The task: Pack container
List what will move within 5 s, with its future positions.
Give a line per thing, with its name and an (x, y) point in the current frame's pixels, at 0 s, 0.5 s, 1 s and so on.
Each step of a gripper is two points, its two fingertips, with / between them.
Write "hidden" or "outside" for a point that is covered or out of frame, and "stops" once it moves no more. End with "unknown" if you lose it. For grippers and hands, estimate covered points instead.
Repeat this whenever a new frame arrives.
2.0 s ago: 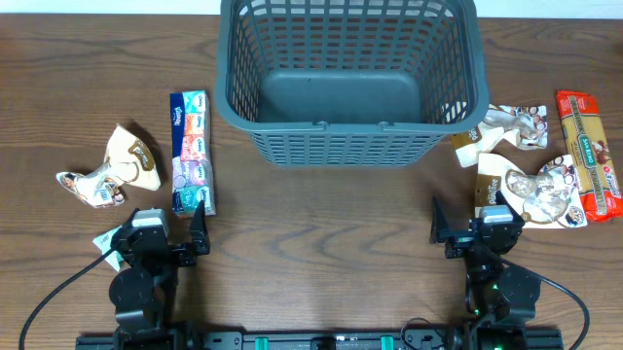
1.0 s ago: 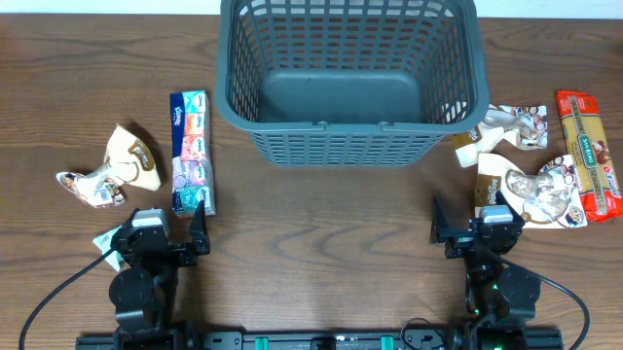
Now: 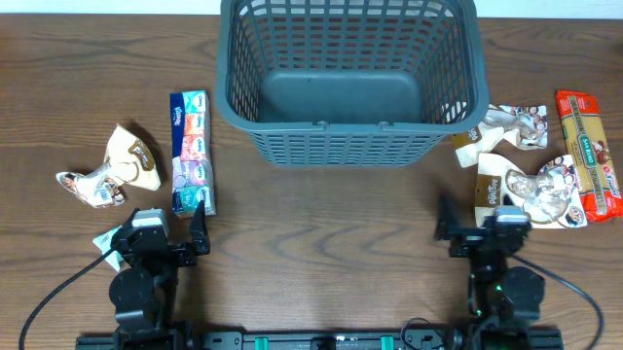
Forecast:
robot's right gripper: (449, 195)/(501, 198) (560, 152)/outside (530, 146)/(593, 173) (582, 155)/(611, 212) (586, 128)/(601, 187) (557, 128)/(556, 176) (560, 164)/(556, 208) (563, 171)/(565, 214) (542, 169)/(551, 212) (531, 177)/(541, 220) (523, 188)/(532, 230)

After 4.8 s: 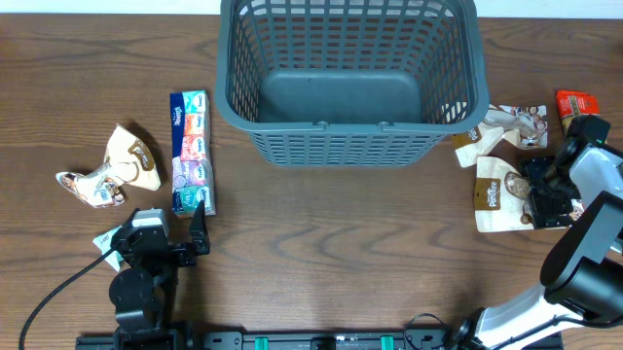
cream and brown snack pouch: (530, 195) (531, 206) (531, 210) (563, 156) (581, 8) (513, 33) (444, 58) (388, 80) (377, 87) (363, 97) (363, 97)
robot's right gripper: (527, 183)/(537, 225) (523, 200)/(527, 221) (526, 212)/(526, 213) (590, 130)/(591, 131) outside (406, 4)/(407, 4) (389, 61)/(390, 62) (382, 92)/(383, 92) (367, 92)/(399, 99) (363, 73)/(401, 81) outside

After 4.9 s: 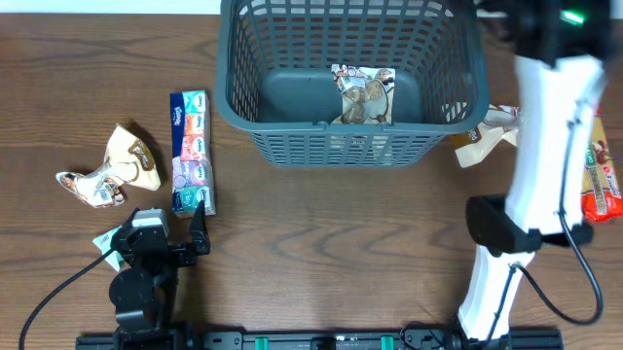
crumpled cream and brown snack pouch: (498, 131) (498, 131) (498, 131) (498, 131) (498, 131) (499, 133) (499, 137) (519, 88) (551, 5) hidden (364, 47)
robot's right gripper: outside (598, 4)/(614, 67) (532, 71)/(539, 117) (508, 92)/(514, 134) (502, 115)/(507, 156) (512, 122)/(511, 162) (503, 143)/(503, 151) (506, 125)/(506, 126) outside outside (370, 26)/(371, 26)

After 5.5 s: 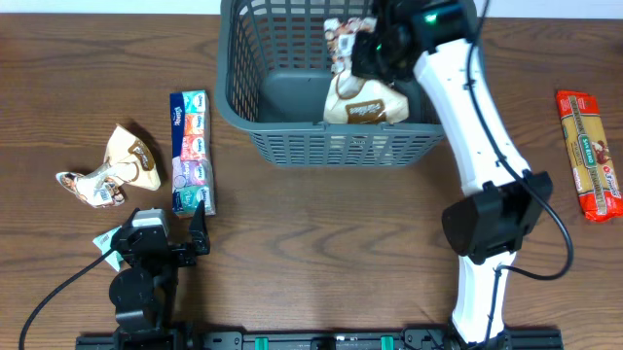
crumpled cream and brown snack pouch: (360, 75) (356, 89) (358, 90) (377, 92) (384, 92) stops
robot's right gripper: (359, 73)/(360, 74) (355, 96)/(357, 96) (336, 93)/(379, 97) outside (572, 11)/outside (621, 48)/outside (593, 122)/outside (609, 152)/outside (569, 167)/(616, 168) (573, 162)/(619, 159) (581, 161)/outside

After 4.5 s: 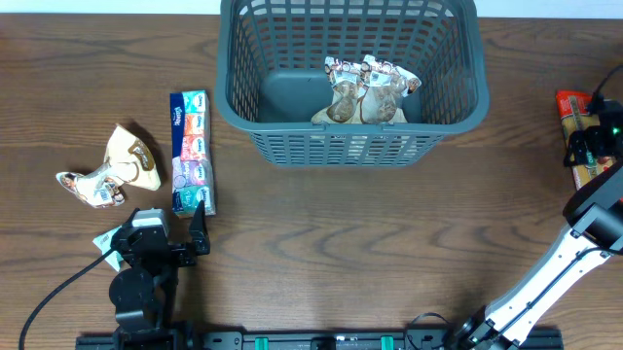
red-ended spaghetti packet: (589, 156) (589, 156) (589, 156) (588, 151) (587, 146) (586, 141) (579, 78) (518, 35) (443, 2) (381, 32) (357, 67)
robot's right gripper: (573, 162)/(619, 159) (581, 161)/outside (569, 167)/(612, 166) (568, 168)/(611, 167) (587, 165)/(596, 165) (588, 156)/(590, 156) (559, 93)/(560, 93) outside outside (368, 27)/(369, 27) (354, 90)/(355, 89)

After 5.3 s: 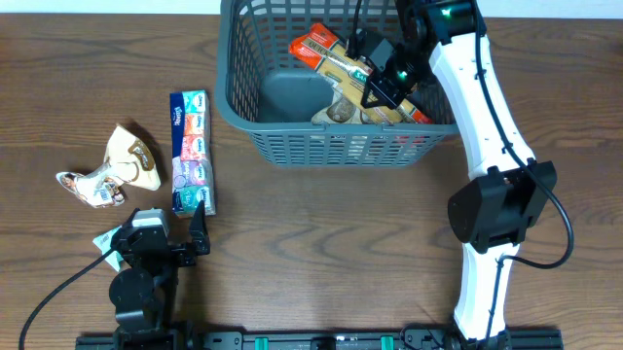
red-ended spaghetti packet: (362, 81) (348, 112) (345, 116) stops
robot's left gripper: (140, 210)/(194, 207) (140, 210)/(194, 207) (140, 210)/(194, 207) (140, 210)/(194, 207) (140, 210)/(194, 207) (140, 210)/(194, 207) (139, 209)/(194, 206) (124, 199)/(186, 200) (144, 142)/(201, 149) (138, 140)/(190, 135) (150, 150)/(197, 143)
robot's right gripper: (368, 99)/(369, 98) (357, 115)/(380, 82) (348, 52)/(380, 16) outside outside outside (615, 89)/outside stops

